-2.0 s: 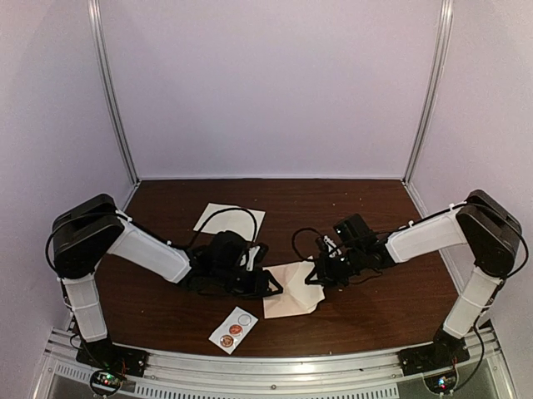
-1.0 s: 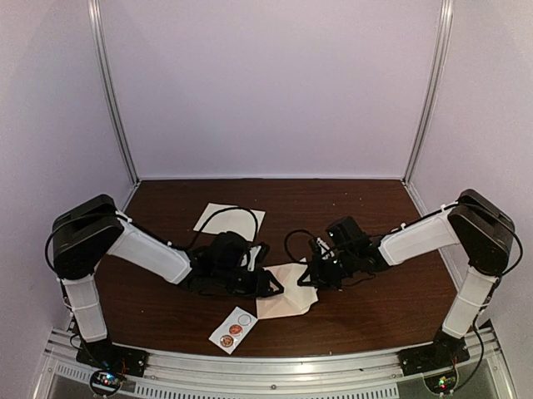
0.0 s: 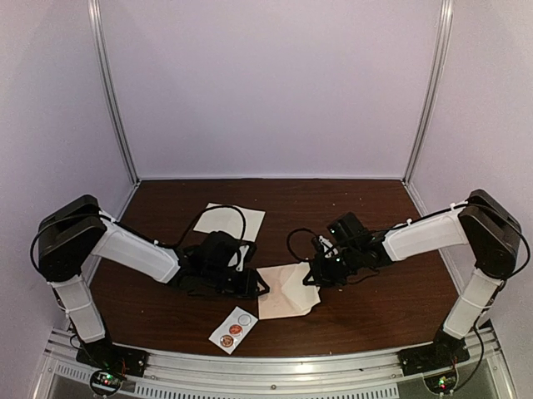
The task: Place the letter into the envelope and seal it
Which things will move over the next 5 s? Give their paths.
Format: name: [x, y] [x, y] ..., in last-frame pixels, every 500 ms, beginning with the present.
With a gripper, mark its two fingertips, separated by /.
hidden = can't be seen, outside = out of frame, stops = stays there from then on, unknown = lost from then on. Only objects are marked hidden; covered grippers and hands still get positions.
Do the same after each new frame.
peach envelope: [286, 291] [286, 291] [287, 291] [289, 292] [293, 290] [300, 285] stops
robot's left gripper: [259, 290]/[269, 289] [256, 290]/[267, 289] [259, 291]/[269, 290] [261, 291]/[270, 290] [262, 291]/[271, 290] [262, 291]/[271, 290] [264, 292]/[273, 291] [270, 292]/[277, 291] stops
robot's right gripper: [304, 283]/[304, 283] [304, 283]/[304, 283] [302, 281]/[302, 281] [297, 284]/[297, 284] [292, 285]/[297, 286] [303, 271]/[316, 271] [312, 277]/[322, 276] [314, 284]/[320, 284] [311, 285]/[313, 285] [309, 286]/[310, 286] [305, 287]/[306, 287]

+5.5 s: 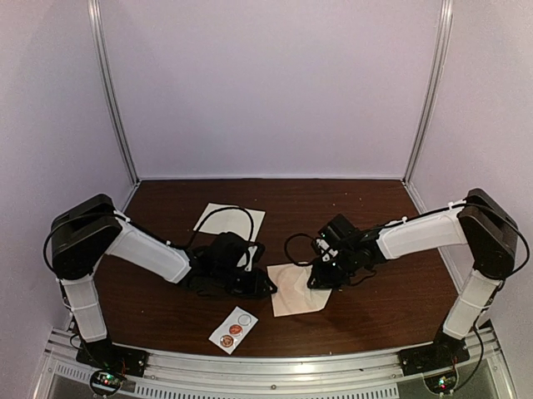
cream letter sheet: [231, 222] [231, 222] [231, 222] [231, 222] [231, 222] [231, 222] [228, 224] [223, 230] [219, 243] [218, 255] [217, 264]
robot's left gripper: [268, 291]/[276, 290] [269, 291]/[276, 290] [270, 291]/[277, 290] [271, 291]/[277, 291] [241, 243]/[261, 242] [215, 213]/[238, 213] [220, 223]/[242, 224] [217, 230]/[238, 231] [208, 267]/[230, 269] [193, 251]/[216, 250] [187, 252]/[204, 251]
robot's right gripper: [308, 285]/[313, 286] [310, 285]/[311, 285] [308, 287]/[309, 287] [306, 287]/[306, 287] [306, 259]/[317, 260] [323, 226]/[350, 231] [343, 224]/[366, 236] [341, 228]/[365, 237] [326, 234]/[351, 240] [290, 244]/[316, 245] [257, 252]/[283, 252]

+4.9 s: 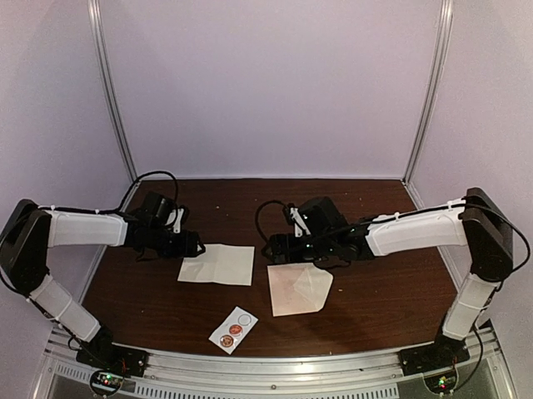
cream letter sheet: [217, 264] [217, 264] [217, 264] [221, 261] [227, 262] [232, 268] [235, 266] [244, 249] [249, 276] stops
robot's left gripper: [186, 251]/[204, 250] [188, 256]/[204, 255] [191, 261]/[206, 261] [199, 261]/[212, 260] [209, 265]/[220, 264] [218, 270]/[228, 269] [220, 267]/[231, 265] [229, 250]/[239, 248] [208, 276]/[221, 272] [215, 268]/[226, 263] [224, 276]/[233, 272]
robot's right gripper: [263, 252]/[289, 252] [245, 257]/[269, 257] [238, 261]/[262, 261] [232, 260]/[254, 260] [229, 261]/[250, 261] [228, 263]/[249, 263] [230, 259]/[251, 259] [232, 243]/[254, 243] [241, 259]/[264, 257] [251, 270]/[272, 268] [255, 272]/[273, 273]

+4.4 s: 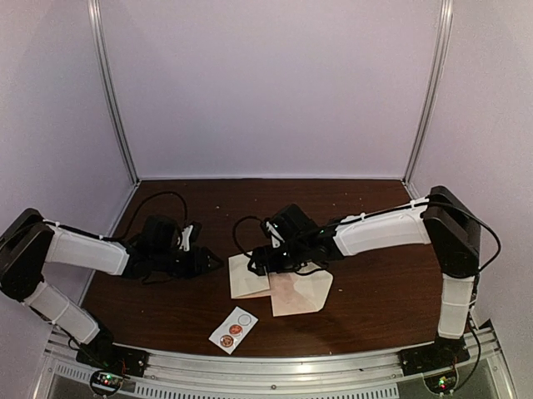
cream letter sheet: [249, 276] [249, 275] [249, 275] [249, 270] [251, 226] [251, 209] [248, 209] [245, 211] [243, 212] stops
robot's left gripper: [211, 268]/[223, 264] [222, 274]/[232, 270] [228, 279]/[236, 275] [231, 282]/[238, 278] [214, 229]/[228, 224] [222, 216]/[233, 210] [233, 219]/[239, 213] [233, 217]/[234, 216] [230, 217]/[230, 217] stops
robot's right gripper: [249, 267]/[272, 266] [254, 271]/[272, 271] [253, 272]/[267, 274] [251, 270]/[252, 271] [256, 225]/[256, 225] [259, 208]/[259, 208] [254, 212]/[254, 212] [255, 213]/[255, 213] [260, 210]/[275, 211] [250, 220]/[260, 219] [245, 220]/[248, 219]

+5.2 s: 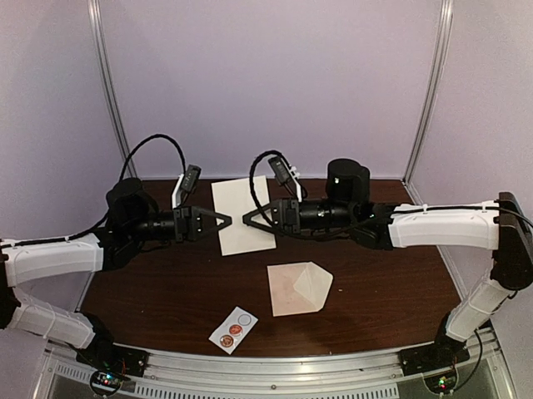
cream letter sheet: [243, 216] [244, 217] [260, 214] [281, 214] [330, 230] [332, 256] [332, 264] [331, 273] [329, 278] [327, 281] [325, 283]
robot's left gripper: [230, 220]/[230, 220] [232, 222]/[232, 222] [231, 221]/[232, 222] [215, 219]/[225, 217] [245, 259]/[257, 257] [261, 284]/[272, 282] [263, 290]/[274, 289] [267, 291]/[277, 290] stops
robot's right gripper: [243, 220]/[245, 219] [242, 221]/[243, 221] [248, 216]/[248, 216] [281, 215]/[281, 215] [329, 232]/[329, 232] [331, 258]/[331, 258] [330, 268]/[330, 268] [330, 275]/[330, 275] [330, 280]/[330, 280] [328, 284]/[328, 284] [326, 286]/[326, 286]

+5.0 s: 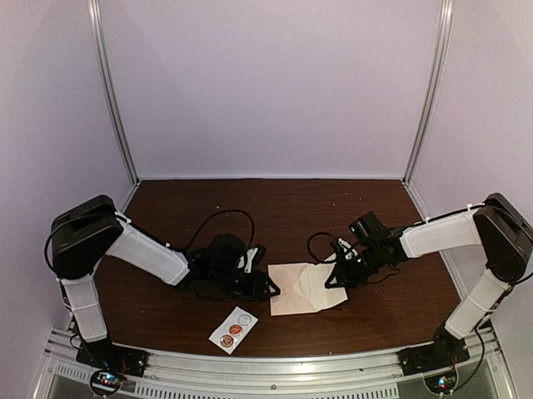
cream letter sheet: [325, 283] [320, 285] [317, 285] [313, 285] [311, 283] [309, 279] [306, 285] [304, 288] [304, 288] [303, 288] [300, 289]
robot's right gripper: [326, 286]/[326, 286] [322, 287]/[322, 287] [318, 289]/[318, 289] [314, 288]/[314, 288] [306, 286]/[313, 288] [313, 270]/[324, 271] [321, 282]/[322, 282] [320, 283]/[320, 283] [320, 284]/[320, 284] [318, 285]/[318, 285] [312, 287]/[312, 287]

